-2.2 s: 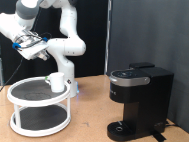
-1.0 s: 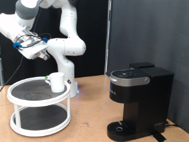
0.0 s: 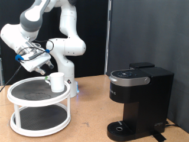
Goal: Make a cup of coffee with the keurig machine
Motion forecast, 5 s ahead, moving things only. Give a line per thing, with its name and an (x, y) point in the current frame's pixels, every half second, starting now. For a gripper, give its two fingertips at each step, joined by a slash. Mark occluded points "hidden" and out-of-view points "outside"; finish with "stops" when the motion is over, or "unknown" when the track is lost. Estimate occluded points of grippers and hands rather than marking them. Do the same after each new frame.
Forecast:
white mug with green tape: (56, 82) (56, 82) (56, 82) (56, 82) (56, 82) (56, 81) (59, 77) (64, 73) (70, 72) (77, 73) (81, 74)
gripper: (52, 69)/(46, 73) (52, 76)/(45, 80) (52, 79)/(45, 84) (51, 80)/(46, 84) (49, 82)/(48, 82) (49, 82)/(49, 82) (52, 76)/(52, 76) (56, 73)/(56, 74) (62, 72)/(62, 72) (69, 72)/(69, 72) (73, 74)/(73, 74)

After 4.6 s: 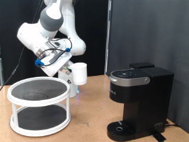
white mug with green tape: (79, 74) (82, 74) (88, 79) (89, 88) (90, 97) (92, 103) (100, 105) (107, 108) (114, 112) (118, 115) (118, 118)
gripper: (71, 73)/(71, 73) (73, 74)/(73, 74) (79, 77)/(79, 78) (83, 85)/(83, 86) (82, 94)/(82, 94) (83, 101)/(83, 101) (91, 102)/(91, 102) (100, 105)/(100, 105) (107, 107)/(107, 107) (111, 111)/(110, 112) (111, 113)/(110, 114)

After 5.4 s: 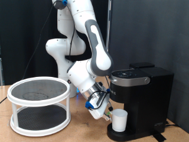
gripper: (111, 112)/(109, 117) (105, 105)/(103, 114) (101, 99)/(98, 108) (100, 90)/(98, 98) (98, 77)/(95, 84) (99, 61)/(95, 66) (100, 45)/(95, 49) (101, 43)/(97, 45) (106, 45)/(107, 44) (108, 46)/(110, 46) (110, 44)/(115, 42)

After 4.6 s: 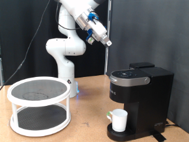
gripper: (108, 47)/(110, 45) (112, 43)/(118, 42) (118, 45)/(127, 46) (123, 45)/(132, 46) (119, 51)/(130, 51) (124, 58)/(135, 58) (126, 62)/(134, 62) (126, 69)/(127, 69) (124, 73)/(124, 73) (124, 74)/(124, 74) (124, 74)/(124, 74)

